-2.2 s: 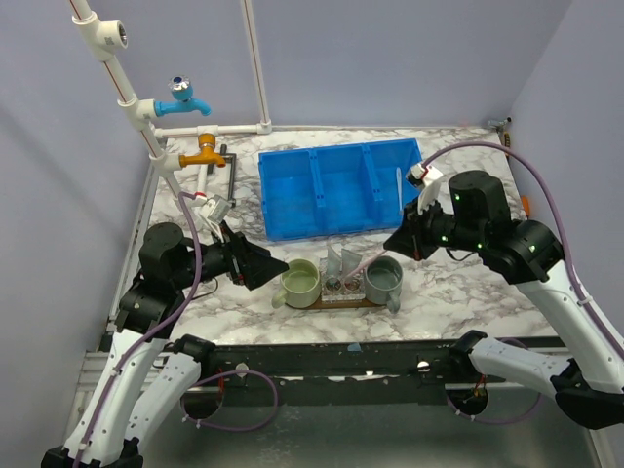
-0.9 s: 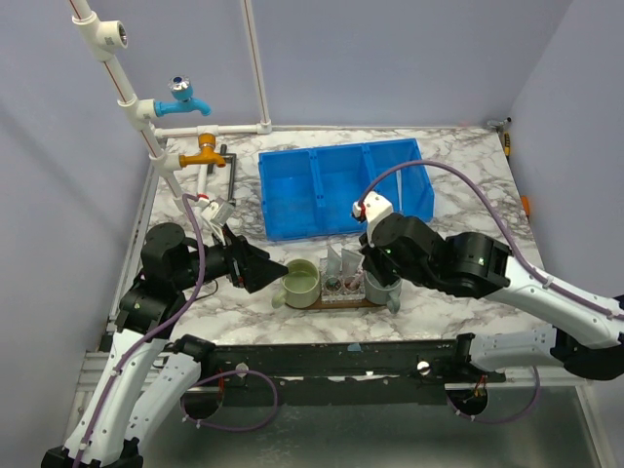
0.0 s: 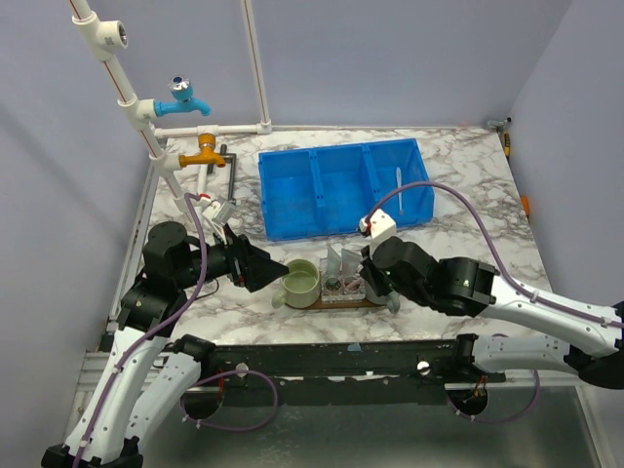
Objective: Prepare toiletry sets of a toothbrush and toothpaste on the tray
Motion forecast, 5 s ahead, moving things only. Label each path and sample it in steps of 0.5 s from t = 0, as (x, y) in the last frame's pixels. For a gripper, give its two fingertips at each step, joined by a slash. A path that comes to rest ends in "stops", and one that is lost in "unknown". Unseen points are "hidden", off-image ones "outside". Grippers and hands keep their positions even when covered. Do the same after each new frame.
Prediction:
pink toothbrush: (358, 278) (358, 280) (358, 282) (357, 286) (352, 290) stops
robot's left gripper: (271, 254)/(288, 267) (271, 254)/(288, 267) (270, 256)/(288, 268) (270, 256)/(287, 269) (270, 256)/(287, 269) (271, 260)/(288, 272) (269, 268)/(287, 281) stops
robot's right gripper: (364, 269)/(364, 269) (364, 270)/(364, 270) (366, 270)/(367, 270) (365, 271)/(370, 269) (366, 255)/(374, 252) (388, 217)/(396, 216) (398, 200)/(405, 200) (394, 194)/(403, 194) (392, 192)/(405, 193) (392, 195)/(406, 196) (392, 198)/(402, 199)

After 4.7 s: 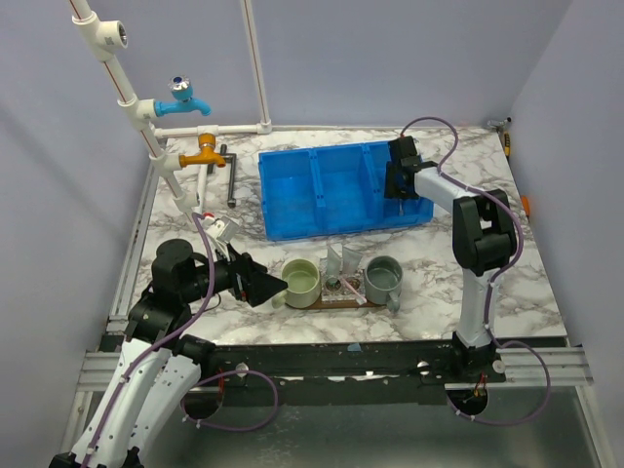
light blue toothbrush: (400, 191) (395, 193) (393, 193) (388, 197) (383, 200) (390, 202) stops
robot's right gripper: (392, 196)/(406, 197) (393, 199)/(398, 199) (394, 198)/(394, 198) (399, 181)/(399, 181) (394, 175)/(394, 175) (376, 175)/(376, 175) (389, 180)/(395, 181) (390, 194)/(402, 195) (391, 203)/(404, 205) (387, 205)/(399, 206) (391, 206)/(394, 206)

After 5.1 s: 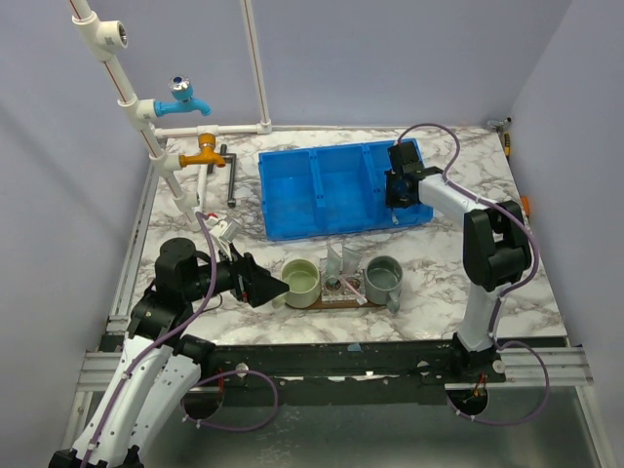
light blue toothbrush: (393, 201) (396, 174) (377, 163) (341, 174) (314, 180) (290, 182) (266, 192) (258, 199) (253, 201) (253, 201) (261, 202)
robot's left gripper: (271, 272)/(289, 285) (271, 272)/(289, 284) (279, 259)/(291, 273) (290, 247)/(288, 266) (293, 247)/(279, 271) (296, 246)/(277, 270) (295, 243)/(276, 268) (292, 243)/(277, 263) (291, 245)/(283, 257) (287, 251)/(286, 252) (292, 250)/(291, 251)
robot's right gripper: (392, 205)/(392, 205) (397, 184)/(397, 184) (379, 167)/(379, 167) (342, 180)/(342, 180) (315, 191)/(315, 191) (291, 196)/(291, 196) (268, 206)/(268, 206) (260, 214)/(260, 214) (254, 215)/(254, 215) (254, 215)/(254, 215) (267, 217)/(257, 209)

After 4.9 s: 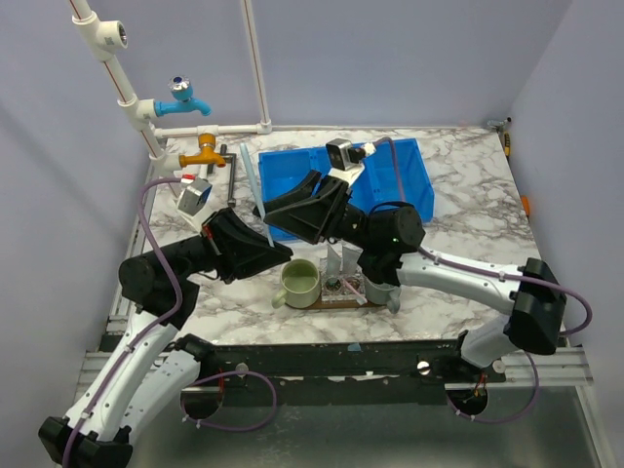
light blue toothbrush: (258, 199) (271, 214) (279, 244) (280, 268) (280, 277) (294, 272) (300, 240) (295, 220) (289, 212) stops
robot's left gripper: (290, 249)/(290, 250) (292, 266)/(292, 266) (285, 295)/(285, 296) (281, 320)/(280, 321) (281, 324)/(281, 325) (284, 293)/(285, 316) (283, 256)/(283, 275) (258, 227)/(253, 244) (248, 220)/(245, 233) (247, 218)/(247, 224) (246, 218)/(246, 218)
robot's right gripper: (264, 216)/(254, 210) (266, 211)/(268, 197) (276, 218)/(286, 198) (278, 244)/(281, 230) (282, 249)/(282, 249) (305, 242)/(306, 240) (340, 205)/(341, 203) (345, 189)/(345, 188) (335, 184)/(335, 183) (330, 182)/(330, 182) (330, 184)/(329, 183)

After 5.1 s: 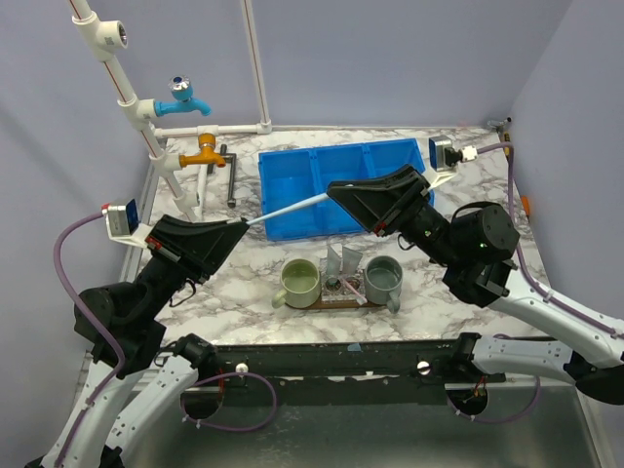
light blue toothbrush: (287, 210) (294, 214) (295, 240) (301, 265) (305, 283) (310, 282) (316, 282) (321, 283) (327, 284) hidden hidden
robot's left gripper: (245, 217)/(245, 218) (246, 223)/(246, 224) (255, 243)/(255, 244) (268, 269)/(269, 269) (277, 279)/(278, 279) (291, 276)/(292, 277) (300, 277)/(300, 277) (312, 276)/(313, 277) (322, 277)/(323, 278) (326, 279)/(327, 279) (327, 278)/(330, 280)
robot's right gripper: (330, 188)/(330, 183) (354, 189)/(365, 179) (364, 181)/(389, 174) (362, 190)/(388, 182) (350, 196)/(376, 188) (349, 200)/(375, 192) (352, 204)/(378, 197) (352, 208)/(377, 201) (351, 213)/(376, 205) stops

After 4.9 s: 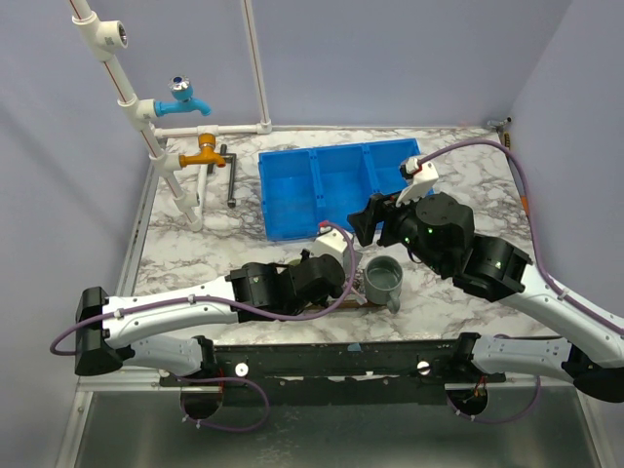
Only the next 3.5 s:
robot's left gripper: (327, 279)/(329, 280) (326, 278)/(331, 281) (330, 270)/(337, 274) (319, 243)/(335, 253) (265, 214)/(287, 222) (218, 208)/(257, 213) (214, 213)/(252, 218) (212, 216)/(251, 221)
robot's right gripper: (349, 214)/(376, 207) (349, 217)/(375, 209) (350, 217)/(376, 209) (351, 213)/(380, 205) (394, 177)/(423, 178) (408, 184)/(441, 189) (415, 182)/(449, 185) (417, 184)/(452, 186)

